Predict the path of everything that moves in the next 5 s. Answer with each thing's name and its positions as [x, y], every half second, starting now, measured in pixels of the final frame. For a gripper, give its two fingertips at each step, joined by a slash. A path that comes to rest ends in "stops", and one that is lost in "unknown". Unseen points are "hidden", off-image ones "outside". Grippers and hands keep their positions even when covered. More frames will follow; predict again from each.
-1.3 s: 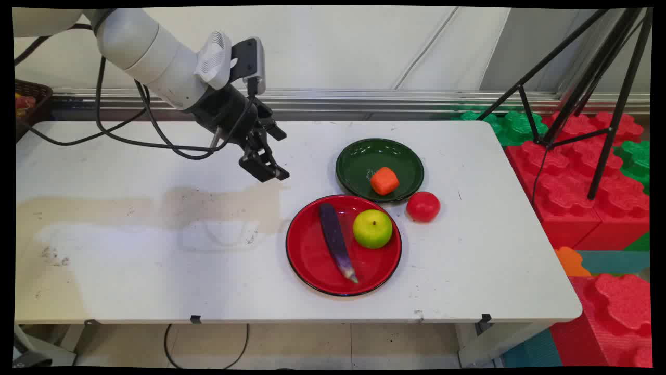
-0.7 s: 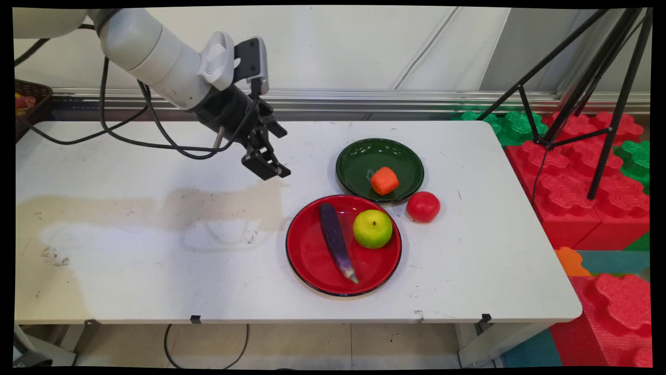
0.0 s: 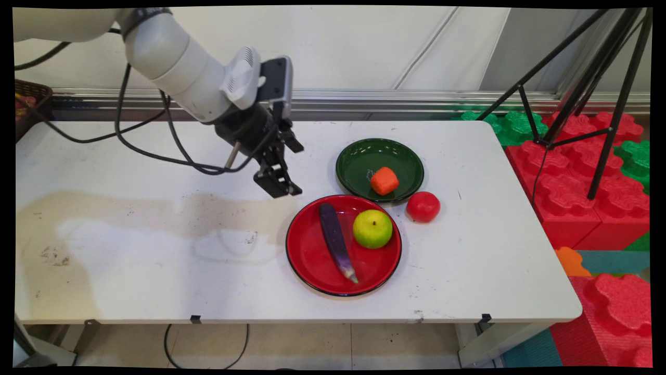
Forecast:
purple eggplant: [336, 242] [336, 242] [336, 242] [336, 242] [336, 242] [336, 238] [335, 233] [334, 226] [326, 197] [320, 154] [304, 126]
robot gripper: [299, 192]/[301, 149] [304, 207]/[313, 167] [309, 223]/[326, 186] [313, 238]/[337, 204] [317, 243]/[342, 212] [317, 239]/[338, 213] [315, 232]/[331, 212] [312, 224]/[324, 209] [299, 200]/[309, 185] [294, 166]/[298, 149] [288, 142]/[286, 124]

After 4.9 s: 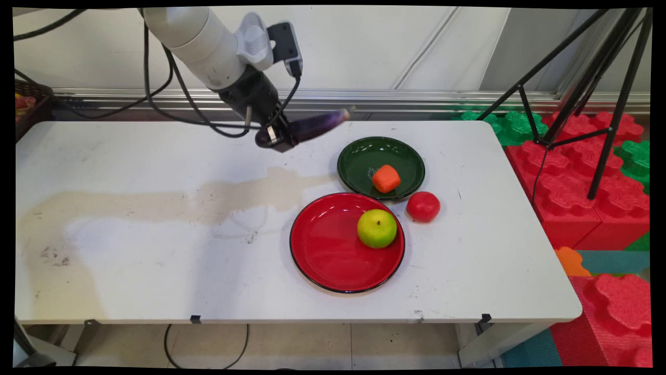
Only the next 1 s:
purple eggplant: [307, 128] [290, 118] [282, 128]
robot gripper: [288, 145]/[288, 126] [285, 135]/[277, 119] [283, 144]/[273, 129]

